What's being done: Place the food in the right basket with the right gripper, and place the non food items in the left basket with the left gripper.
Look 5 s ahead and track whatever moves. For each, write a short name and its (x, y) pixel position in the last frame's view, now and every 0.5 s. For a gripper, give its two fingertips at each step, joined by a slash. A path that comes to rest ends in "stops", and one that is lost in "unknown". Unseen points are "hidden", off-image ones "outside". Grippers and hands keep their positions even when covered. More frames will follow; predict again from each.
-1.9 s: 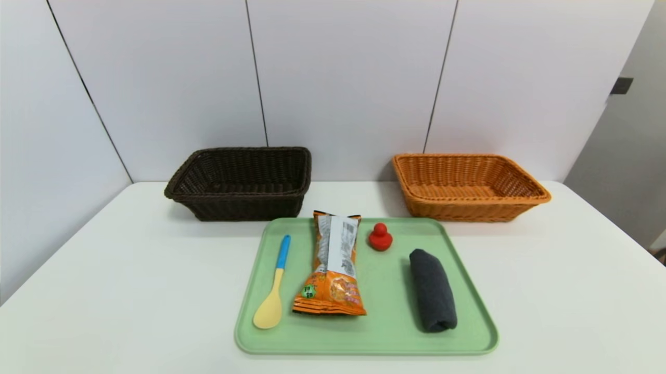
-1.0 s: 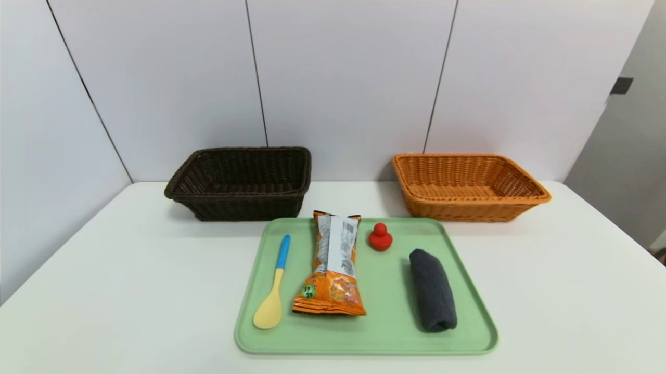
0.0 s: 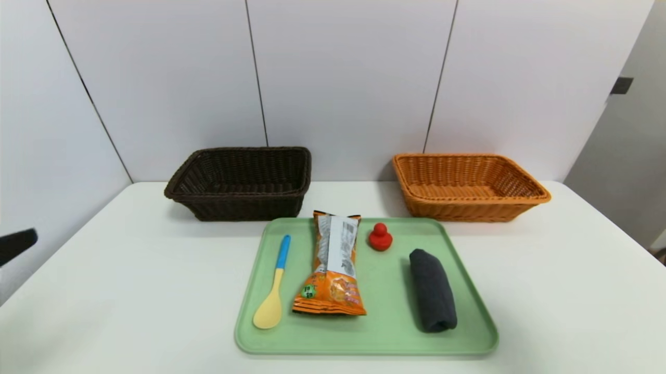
orange snack bag: (333, 266) (333, 266) (333, 266) (333, 266) (333, 266) (333, 266) (333, 266) (333, 266) (336, 267) (341, 259) (344, 236)
robot's left gripper: outside/(27, 236) (111, 176)/(174, 176) (195, 205)/(252, 207) (224, 222)/(279, 229) (232, 232)/(289, 239) (238, 233)/(296, 241) (237, 234)/(295, 242) (218, 235)/(274, 245) (201, 235)/(256, 244) (201, 236)/(256, 245) (195, 236)/(251, 245)
robot's right gripper: outside (484, 171)/(535, 189) (418, 208)/(472, 220) (378, 224)/(433, 230) (334, 230)/(390, 231) (315, 242)/(369, 240) (312, 250)/(362, 247) (313, 254)/(363, 251) (313, 253)/(362, 250) (326, 253)/(349, 252) (332, 218)/(346, 218)

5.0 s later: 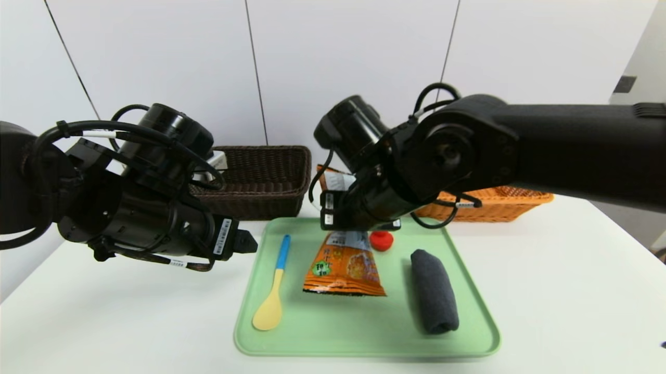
orange snack bag: (344, 236) (408, 156) (450, 118) (463, 142) (469, 161) (465, 176) stops
robot's left gripper: (195, 236)/(251, 245) (187, 240)/(244, 250) (180, 244)/(238, 254) (177, 247)/(236, 257) (177, 250)/(235, 261) (176, 253)/(235, 264) (174, 249)/(233, 259) (164, 240)/(225, 250) (180, 245)/(239, 253) (193, 242)/(249, 249) (198, 242)/(253, 250)
robot's right gripper: (332, 218)/(346, 218) (386, 119)/(398, 122) (449, 94)/(459, 99) (463, 122)/(471, 129) (473, 148)/(480, 156) (467, 150)/(482, 167) (463, 148)/(490, 172) (462, 127)/(503, 145) (465, 109)/(514, 120) (455, 119)/(502, 137) (459, 157)/(512, 175)

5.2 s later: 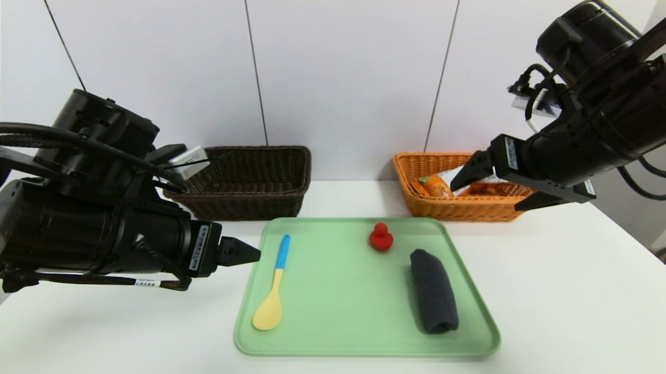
rolled dark gray towel: (434, 291) (434, 291) (434, 291) (434, 291) (434, 291) (430, 280) (415, 248) (380, 194) (348, 162) (321, 159) (294, 156)
robot's left gripper: (199, 244)/(255, 252) (199, 246)/(255, 255) (200, 245)/(256, 253) (204, 240)/(259, 249) (203, 242)/(259, 250) (205, 243)/(260, 251) (207, 247)/(261, 255) (207, 251)/(262, 260) (204, 263)/(259, 274) (204, 268)/(258, 279) (202, 279)/(256, 291)
robot's right gripper: (455, 178)/(513, 195) (432, 230)/(494, 239) (410, 259)/(469, 263) (403, 281)/(462, 282) (397, 287)/(453, 287) (409, 288)/(439, 288) (405, 249)/(412, 250) (372, 188)/(379, 189) (337, 143)/(343, 144) (298, 120)/(304, 120) (273, 132)/(278, 132)

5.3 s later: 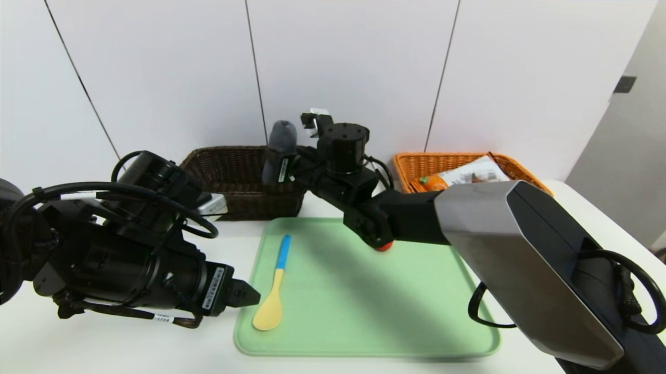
rolled dark gray towel: (279, 155) (262, 180) (258, 185) (258, 185) (258, 185) hidden hidden hidden hidden (258, 185) (258, 185)
robot's left gripper: (200, 282)/(255, 294) (196, 287)/(251, 300) (201, 261)/(256, 271) (227, 221)/(282, 230) (248, 213)/(302, 231) (305, 198)/(361, 211) (339, 208)/(396, 219) (355, 222)/(410, 232) (357, 231)/(410, 239) (358, 236)/(408, 240) (356, 236)/(405, 239)
robot's right gripper: (269, 142)/(281, 142) (262, 142)/(292, 141) (271, 113)/(310, 110) (310, 87)/(356, 87) (415, 122)/(460, 111) (499, 143)/(548, 138) (543, 158)/(599, 158) (552, 178)/(612, 177) (555, 182)/(616, 182) (555, 186)/(616, 186) (555, 190)/(616, 190)

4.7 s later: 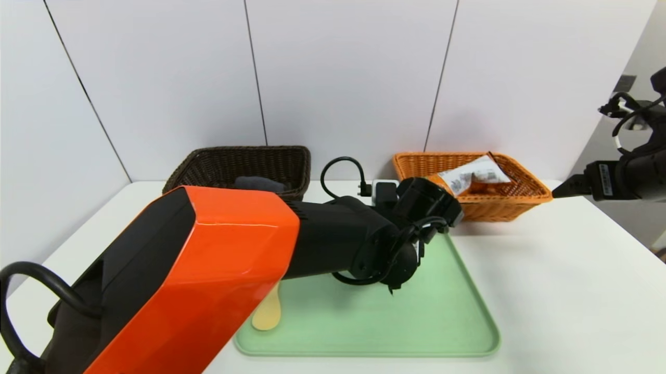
red rubber duck: hidden hidden hidden hidden hidden hidden hidden (266, 163) (225, 155) (221, 164) (221, 172)
robot's left gripper: (357, 237)/(406, 241) (357, 236)/(405, 239) (355, 236)/(399, 238) (366, 238)/(385, 239) (366, 229)/(384, 230) (374, 222)/(394, 224) (329, 193)/(350, 195) (253, 162)/(271, 162) (217, 157)/(234, 158) (217, 163)/(233, 163) (216, 173)/(231, 173)
robot's right gripper: (555, 189)/(616, 189) (555, 192)/(616, 192) (554, 197)/(615, 196) (547, 198)/(607, 196) (540, 197)/(599, 195) (538, 198)/(597, 196) (536, 198)/(594, 196) (532, 201)/(589, 199) (527, 200)/(583, 196) (508, 173)/(559, 171) (500, 162)/(550, 159)

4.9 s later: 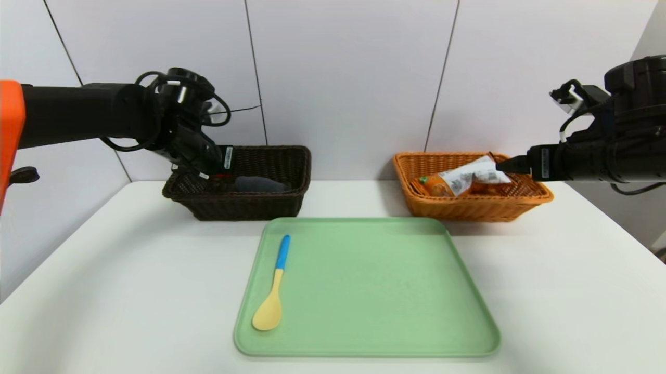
red rubber duck: (220, 171) (223, 176) (225, 183) (226, 186) hidden hidden hidden hidden hidden hidden hidden
robot's left gripper: (216, 170)/(230, 170) (220, 175)/(234, 175) (222, 178)/(236, 179) (213, 175)/(243, 175) (221, 158)/(263, 160) (242, 208)/(300, 214) (245, 234)/(304, 244) (261, 258)/(317, 267) (256, 259)/(307, 266) stops
robot's right gripper: (500, 162)/(550, 159) (501, 163)/(551, 160) (501, 168)/(551, 164) (500, 168)/(550, 164) (496, 169)/(546, 165) (495, 174)/(546, 169) (493, 185)/(545, 178) (493, 193)/(545, 185) (492, 203)/(543, 194) stops

